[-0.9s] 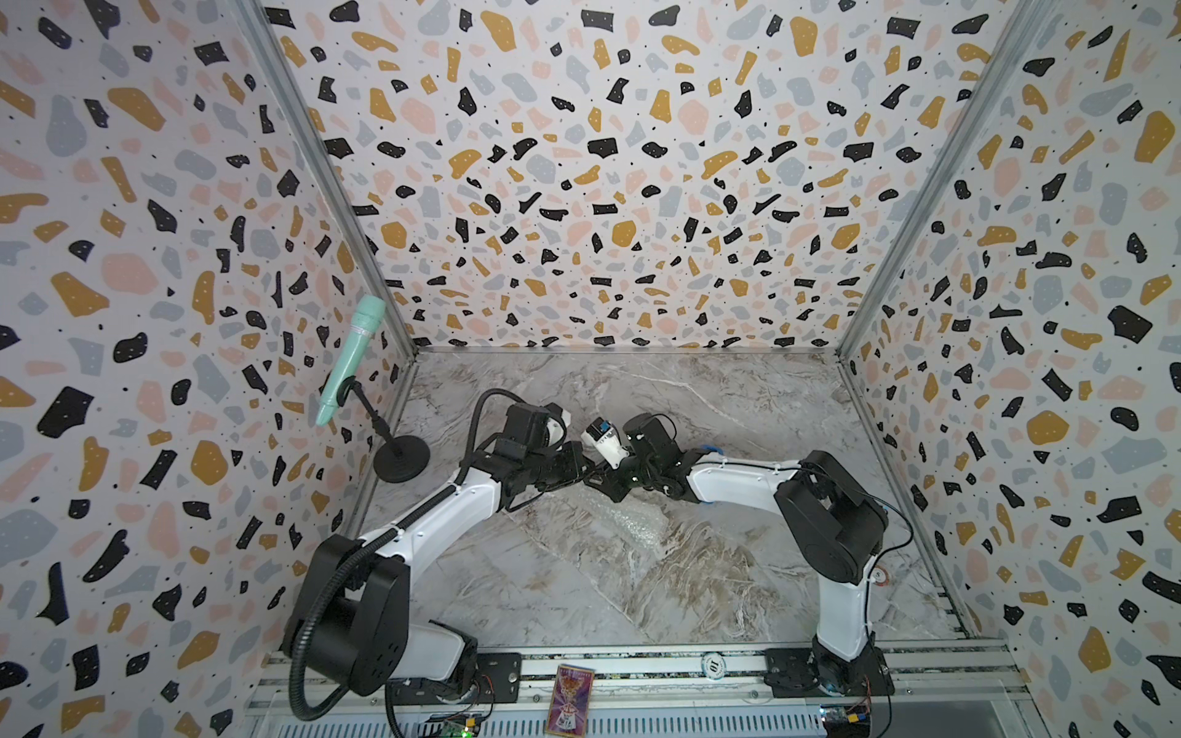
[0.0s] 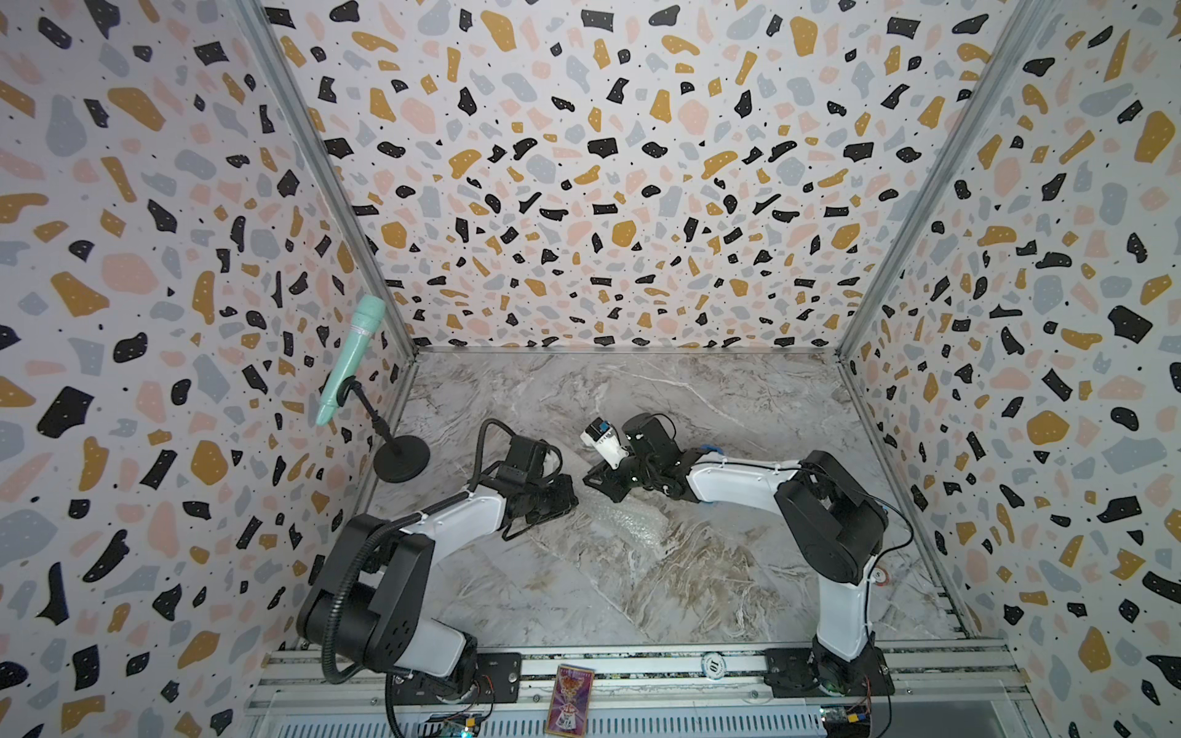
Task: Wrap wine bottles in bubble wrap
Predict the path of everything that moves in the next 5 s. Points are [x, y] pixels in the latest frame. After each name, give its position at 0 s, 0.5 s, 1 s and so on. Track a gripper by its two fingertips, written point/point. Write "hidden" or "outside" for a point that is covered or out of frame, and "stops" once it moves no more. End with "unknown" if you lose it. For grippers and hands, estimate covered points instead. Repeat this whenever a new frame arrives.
left gripper: [578, 504]/[574, 493] [570, 500]/[567, 489] [568, 500]/[565, 489] [577, 491]/[577, 482] [576, 490]/[576, 481] [572, 496]/[572, 487] [576, 511]/[574, 502] [584, 496]/[583, 486] [581, 481]/[580, 470] [560, 463]/[559, 449] [539, 444]/[539, 418]
right gripper: [585, 483]/[590, 474] [581, 485]/[587, 478] [594, 491]/[598, 482] [599, 489]/[603, 480] [630, 471]/[632, 462] [627, 518]/[629, 509] [622, 537]/[626, 528] [612, 537]/[613, 527] [623, 514]/[621, 503] [674, 465]/[671, 451] [746, 451]/[745, 425]

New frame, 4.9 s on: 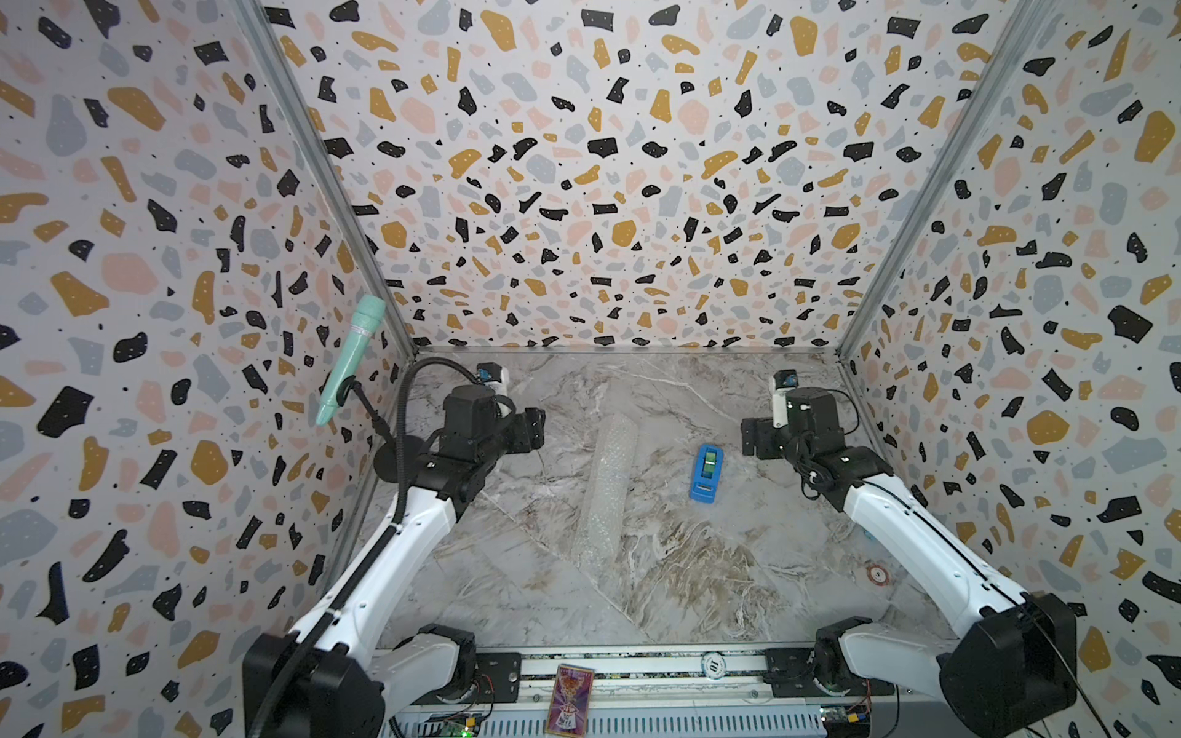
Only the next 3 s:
left gripper: [543, 441]/[544, 415] [525, 457]/[519, 430] [507, 474]/[494, 444] [506, 487]/[489, 456] stops
right gripper: [744, 450]/[742, 424] [757, 456]/[758, 427] [770, 462]/[774, 429] [770, 463]/[775, 430] [765, 474]/[768, 441] [761, 494]/[763, 462] [760, 487]/[762, 454]

